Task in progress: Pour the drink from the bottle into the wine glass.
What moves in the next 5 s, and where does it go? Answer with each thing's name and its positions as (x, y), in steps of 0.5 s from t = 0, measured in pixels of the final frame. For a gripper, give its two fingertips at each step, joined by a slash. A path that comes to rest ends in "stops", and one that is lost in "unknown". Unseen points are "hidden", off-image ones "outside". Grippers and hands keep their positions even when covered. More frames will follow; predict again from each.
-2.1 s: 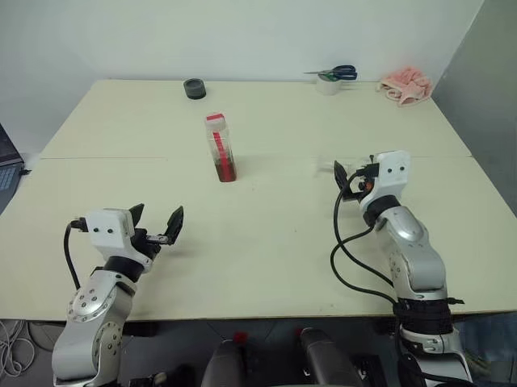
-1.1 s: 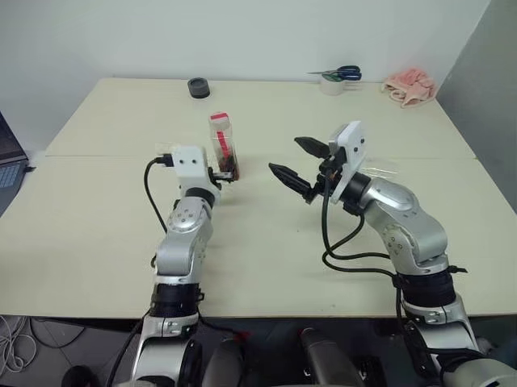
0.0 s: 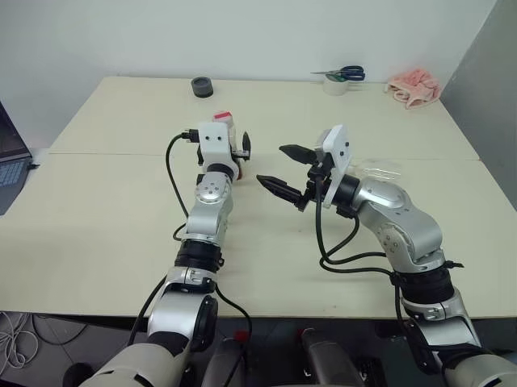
clear drink bottle with red tape: (225, 148) (225, 148) (234, 146) (241, 160) (249, 178) (250, 177) (264, 188) (254, 181) (258, 173) (264, 177) (265, 179)
white bottle cap with red tape: (220, 119) (220, 119) (232, 117) (238, 131) (246, 148) (247, 145) (263, 155) (252, 149) (257, 143) (266, 148) (266, 150)
left gripper: (209, 132)/(246, 131) (210, 130)/(247, 129) (221, 128)/(244, 127) (228, 140)/(251, 146) (238, 155)/(259, 170) (239, 152)/(260, 167) (257, 161)/(279, 176) (244, 156)/(267, 170) (248, 150)/(269, 167) (256, 155)/(276, 173) (257, 157)/(278, 174)
right gripper: (256, 176)/(279, 148) (258, 178)/(280, 150) (260, 177)/(284, 150) (244, 165)/(270, 140) (225, 149)/(253, 127) (232, 145)/(247, 134) (252, 160)/(257, 143) (259, 166)/(266, 134) (252, 160)/(279, 134) (247, 150)/(278, 134) (249, 151)/(271, 137)

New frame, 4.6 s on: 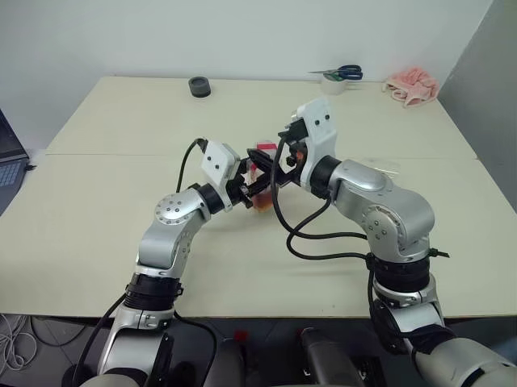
clear drink bottle with red tape: (264, 179) (265, 179) (274, 188) (279, 193) (275, 187) stops
white bottle cap with red tape: (266, 150) (266, 150) (274, 158) (277, 162) (273, 155) (274, 153) (268, 152) (266, 152) (268, 153) stops
left gripper: (256, 156)/(276, 175) (257, 158)/(278, 174) (265, 165)/(288, 183) (270, 169)/(293, 187) (266, 163)/(288, 181) (266, 162)/(287, 180) (261, 160)/(284, 176) (259, 160)/(282, 175) (261, 161)/(284, 178) stops
right gripper: (246, 150)/(277, 134) (249, 152)/(270, 138) (260, 164)/(270, 147) (270, 168)/(283, 143) (266, 161)/(292, 131) (258, 163)/(281, 142) (256, 159)/(269, 142) (256, 160)/(264, 136) (253, 161)/(265, 130) (244, 161)/(256, 131) (242, 157)/(255, 127)

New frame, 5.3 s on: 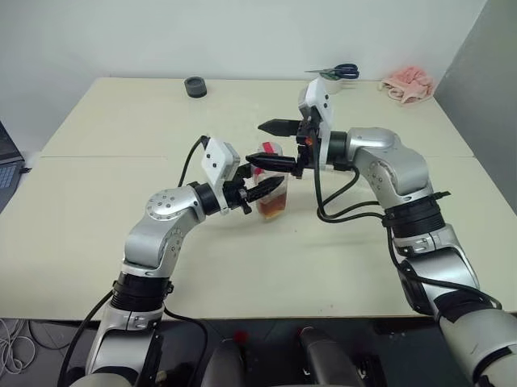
clear drink bottle with red tape: (271, 185) (270, 186) (271, 186) (271, 187) (273, 188) (278, 188) (283, 190) (275, 193) (278, 181) (288, 182) (243, 159)
white bottle cap with red tape: (270, 152) (269, 154) (270, 156) (270, 156) (272, 157) (277, 157) (283, 159) (296, 124) (393, 172) (421, 219) (420, 223)
left gripper: (261, 161)/(285, 177) (262, 162)/(285, 178) (262, 162)/(285, 179) (263, 164)/(286, 180) (264, 164)/(288, 181) (269, 164)/(292, 183) (273, 166)/(296, 185) (267, 171)/(288, 189) (270, 158)/(292, 175) (279, 160)/(302, 177) (230, 139)/(255, 150)
right gripper: (245, 157)/(258, 127) (260, 161)/(270, 129) (266, 170)/(276, 137) (251, 161)/(263, 132) (256, 159)/(263, 143) (262, 161)/(267, 143) (269, 165)/(271, 145) (280, 128)/(287, 111) (378, 163)/(397, 160) (400, 206)/(425, 203) (314, 191)/(339, 170)

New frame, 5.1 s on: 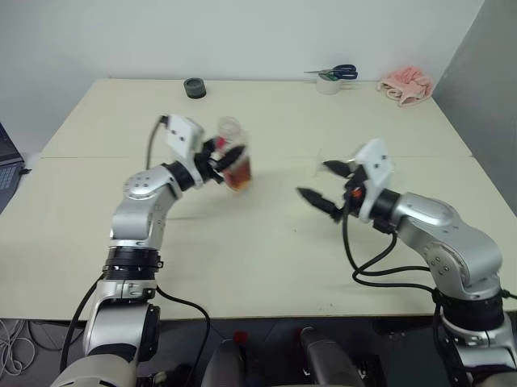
clear drink bottle with red tape: (234, 155) (174, 168) (168, 169) (168, 169) (165, 170) (162, 171) stops
clear wine glass: (362, 172) (362, 172) (362, 172) (362, 172) (362, 172) (362, 172) (362, 172) (362, 172) (338, 166) (298, 157) (258, 148)
left gripper: (221, 135)/(246, 145) (158, 152)/(183, 154) (145, 160)/(181, 161) (143, 194)/(178, 199) (184, 194)/(213, 207) (233, 189)/(256, 214) (239, 188)/(260, 214) (226, 184)/(249, 210) (218, 185)/(242, 210) (211, 187)/(236, 211) (204, 190)/(229, 213)
right gripper: (296, 189)/(322, 163) (237, 193)/(256, 165) (234, 194)/(254, 166) (255, 190)/(275, 168) (293, 176)/(311, 171) (324, 165)/(337, 179) (321, 153)/(332, 172) (326, 148)/(333, 169) (311, 150)/(317, 166) (281, 158)/(289, 164) (251, 165)/(262, 163)

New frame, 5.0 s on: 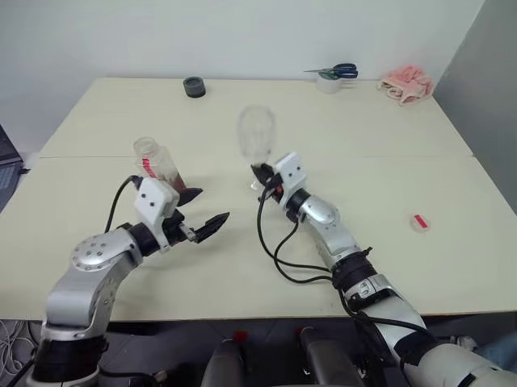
clear drink bottle with red tape: (162, 172) (162, 172) (162, 172) (162, 172) (162, 172) (162, 172) (162, 171) (164, 170) (171, 148) (184, 114) (218, 105)
white bottle cap with red tape: (419, 223) (419, 223) (419, 223) (419, 223) (419, 223) (419, 223) (420, 223) (423, 225) (427, 227) (431, 230) (426, 227)
clear wine glass: (258, 148) (251, 160) (251, 164) (250, 165) (250, 165) (250, 165) (251, 165) (253, 165) (258, 164) (262, 164) (257, 164)
left gripper: (204, 190)/(229, 213) (189, 198)/(219, 218) (182, 203)/(213, 223) (159, 198)/(193, 215) (126, 181)/(164, 191) (129, 162)/(169, 171) (137, 158)/(177, 166) (144, 152)/(183, 156) (157, 130)/(188, 133) (177, 97)/(205, 103) (237, 85)/(247, 112)
right gripper: (251, 165)/(262, 163) (244, 180)/(261, 171) (241, 189)/(263, 172) (261, 180)/(281, 151) (294, 150)/(305, 109) (278, 145)/(285, 102) (277, 147)/(283, 104) (278, 149)/(286, 107) (294, 148)/(307, 108) (321, 151)/(341, 113) (338, 172)/(362, 134)

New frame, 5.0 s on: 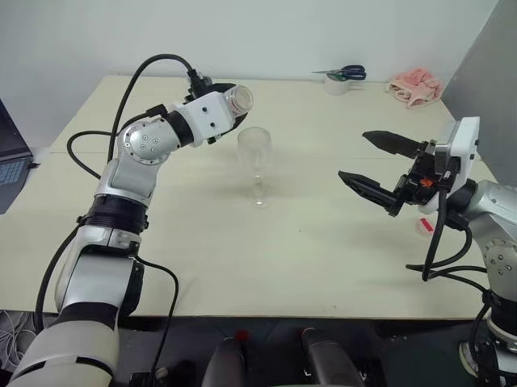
clear drink bottle with red tape: (218, 105) (217, 100) (218, 98) (219, 89) (218, 84) (215, 83) (213, 76) (214, 79) (202, 92) (175, 130) (158, 154)
left gripper: (237, 85)/(247, 112) (238, 85)/(241, 116) (242, 87)/(238, 117) (245, 80)/(238, 110) (245, 76)/(236, 106) (242, 75)/(233, 104) (240, 69)/(231, 98) (238, 67)/(233, 98) (214, 71)/(222, 99) (166, 110)/(186, 120) (136, 135)/(165, 134)
right gripper: (338, 172)/(362, 134) (332, 170)/(358, 133) (328, 169)/(353, 132) (326, 167)/(351, 130) (324, 167)/(350, 130) (324, 167)/(350, 130) (323, 168)/(348, 131) (322, 171)/(346, 133) (304, 166)/(328, 129) (260, 155)/(283, 119) (235, 148)/(257, 112)

